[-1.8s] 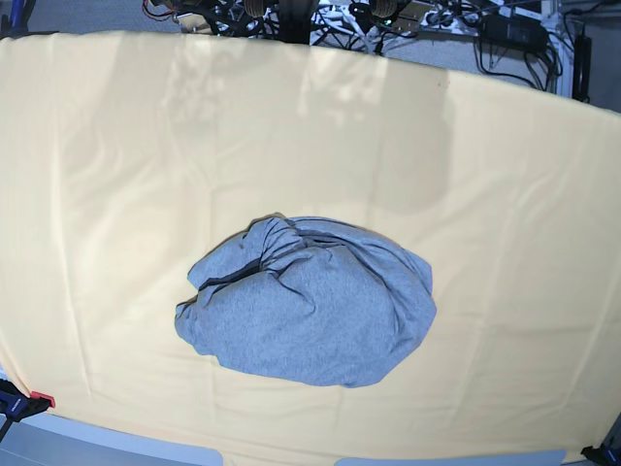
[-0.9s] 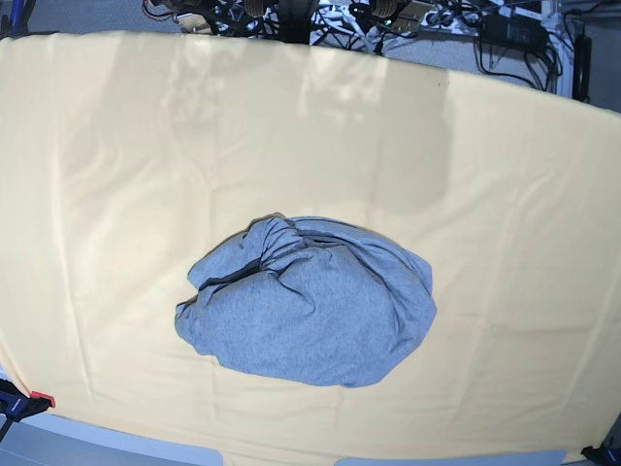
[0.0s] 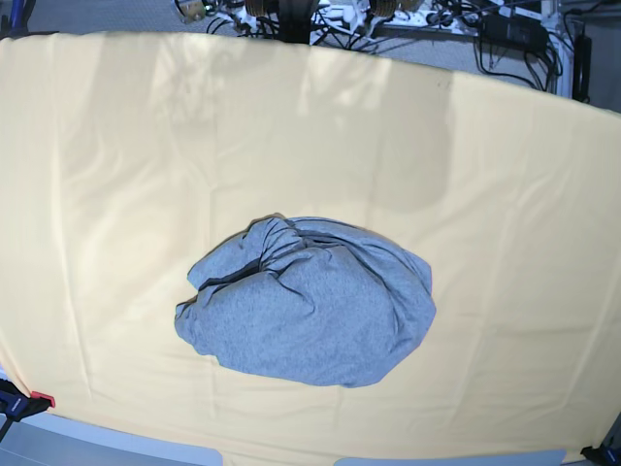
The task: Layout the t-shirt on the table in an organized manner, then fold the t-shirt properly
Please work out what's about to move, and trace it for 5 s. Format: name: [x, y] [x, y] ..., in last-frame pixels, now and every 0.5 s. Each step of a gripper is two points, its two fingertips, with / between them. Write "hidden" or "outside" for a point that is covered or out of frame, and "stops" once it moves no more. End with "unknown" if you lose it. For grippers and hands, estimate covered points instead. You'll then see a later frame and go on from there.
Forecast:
grey t-shirt: [312, 303] [312, 303] [312, 303] [312, 303] [312, 303] [312, 303] [312, 303] [312, 303] [312, 302] [292, 283] [276, 269]
robot's left gripper: outside outside outside [434, 11]/[434, 10] [434, 100]/[433, 100] [444, 166]/[444, 166] [458, 183]/[458, 183] [461, 183]/[460, 183] [451, 177]/[451, 177] [451, 174]/[451, 174] [432, 171]/[432, 171]
robot's right gripper: outside outside outside outside [172, 65]/[171, 66] [188, 181]/[186, 182] [203, 261]/[183, 270] [241, 265]/[209, 273] [219, 278]/[216, 280] [148, 214]/[145, 214] [117, 191]/[114, 191]

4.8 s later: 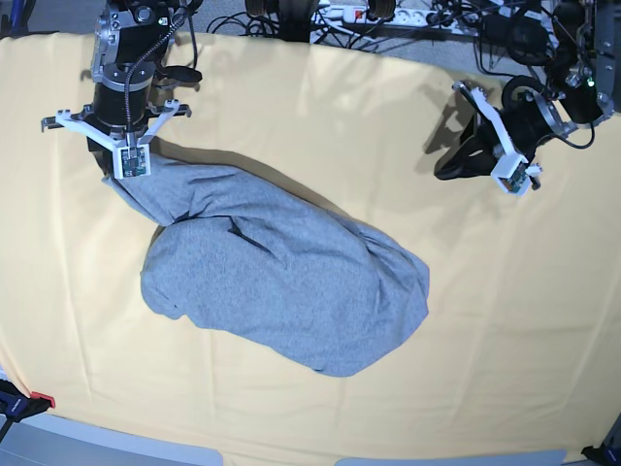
grey t-shirt: [278, 268] [274, 270] [270, 272] [262, 273] stops
robot's left gripper: [439, 168]/[438, 167] [421, 169]/[421, 168] [378, 158]/[377, 157] [344, 193]/[343, 193] [297, 228]/[279, 199] [266, 217]/[264, 214] [289, 244]/[280, 221] [291, 202]/[283, 166] [316, 207]/[302, 172] [322, 215]/[317, 206] [330, 221]/[318, 186]
robot's right gripper: [116, 179]/[113, 180] [53, 229]/[50, 229] [77, 265]/[74, 265] [44, 278]/[41, 277] [55, 276]/[42, 274] [57, 275]/[45, 274] [99, 271]/[73, 272] [102, 270]/[69, 272] [102, 268]/[70, 271] [102, 268]/[70, 270] [83, 269]/[51, 272]

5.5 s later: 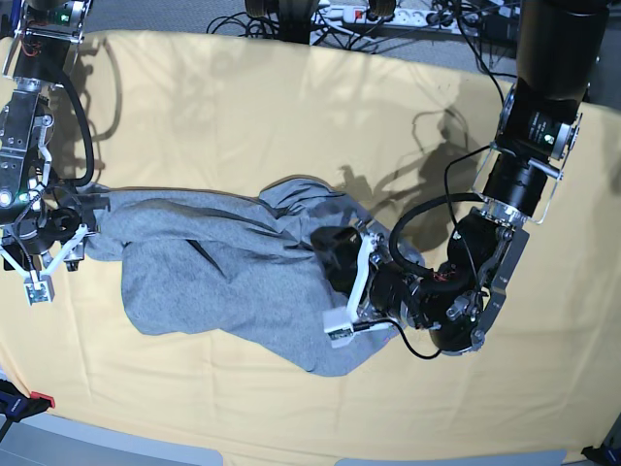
robot's left gripper: [337, 274]/[322, 239] [306, 226]/[297, 194] [329, 216]/[315, 182] [321, 192]/[320, 190] [339, 238]/[339, 237] [389, 251]/[388, 249] [388, 247]/[387, 246] [389, 247]/[388, 246] [388, 238]/[387, 237] stops
robot's right gripper: [79, 271]/[47, 274] [79, 271]/[47, 274] [79, 271]/[47, 274] [80, 271]/[48, 274] [79, 252]/[48, 256] [94, 199]/[65, 205] [99, 228]/[98, 229] [101, 243]/[100, 244] [94, 291]/[91, 292] [119, 232]/[89, 240] [104, 290]/[102, 291]

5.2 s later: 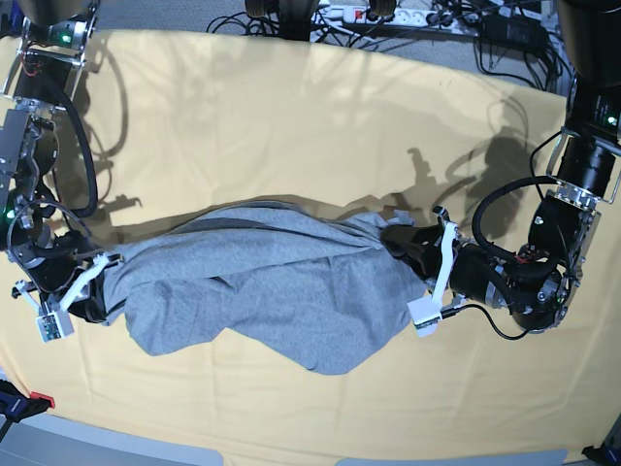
robot's left gripper: [388, 238]/[388, 237] [386, 238]/[385, 236] [386, 239]/[385, 237] [386, 238]/[386, 237] [386, 238]/[385, 237] [386, 239]/[385, 237] [386, 238]/[385, 237] [386, 238]/[386, 237] [385, 234]/[385, 232] [386, 221]/[386, 219] [390, 231]/[390, 230]
robot's right gripper: [107, 322]/[105, 322] [120, 314]/[118, 314] [110, 341]/[75, 339] [130, 273]/[101, 287] [158, 222]/[131, 241] [146, 254]/[125, 266] [183, 280]/[162, 291] [204, 345]/[203, 345] [226, 334]/[224, 335] [187, 321]/[154, 341] [189, 241]/[161, 262]

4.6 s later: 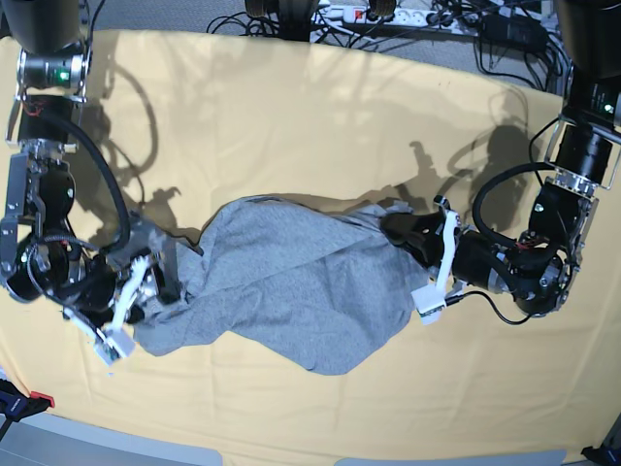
grey t-shirt: [273, 280] [274, 280] [276, 280] [278, 280] [276, 272] [274, 265] [270, 249] [268, 232] [270, 212] stops
robot's left gripper: [388, 227]/[387, 225] [390, 231]/[390, 230] [390, 231]/[390, 230] [394, 232]/[394, 230] [415, 230]/[414, 228] [459, 223]/[459, 220] [467, 216]/[467, 214] [468, 216]/[468, 213] [468, 217]/[468, 214] [485, 225]/[484, 223] [484, 224]/[483, 222]
robot's right gripper: [184, 297]/[153, 317] [189, 240]/[160, 261] [178, 264]/[176, 266] [153, 270]/[151, 272] [96, 229]/[94, 231] [60, 205]/[59, 208] [67, 156]/[66, 159] [131, 49]/[131, 52] [165, 38]/[158, 83] [149, 149]/[120, 180] [161, 157]/[134, 168]

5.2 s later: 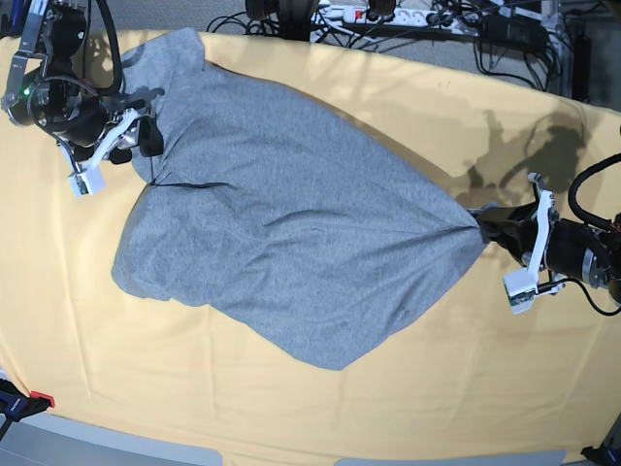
grey t-shirt: [275, 212] [275, 212] [275, 212] [272, 213] [259, 217] [261, 207] [270, 191] [283, 177] [295, 164] [306, 152] [306, 152]
robot's left gripper: [483, 222]/[483, 220] [483, 221]/[483, 220] [483, 221]/[483, 219] [483, 222]/[482, 220] [483, 221]/[482, 220] [483, 221]/[483, 219] [514, 206]/[513, 204] [521, 111]/[521, 109] [552, 90]/[551, 84] [565, 117]/[559, 76] [589, 145]/[579, 104]
robot's right gripper: [163, 155]/[135, 164] [132, 164]/[104, 167] [149, 162]/[141, 164] [115, 169]/[113, 170] [54, 109]/[52, 109] [109, 71]/[107, 71] [104, 75]/[86, 84] [95, 112]/[76, 122] [91, 132]/[72, 142] [127, 178]/[100, 189] [137, 199]/[119, 201]

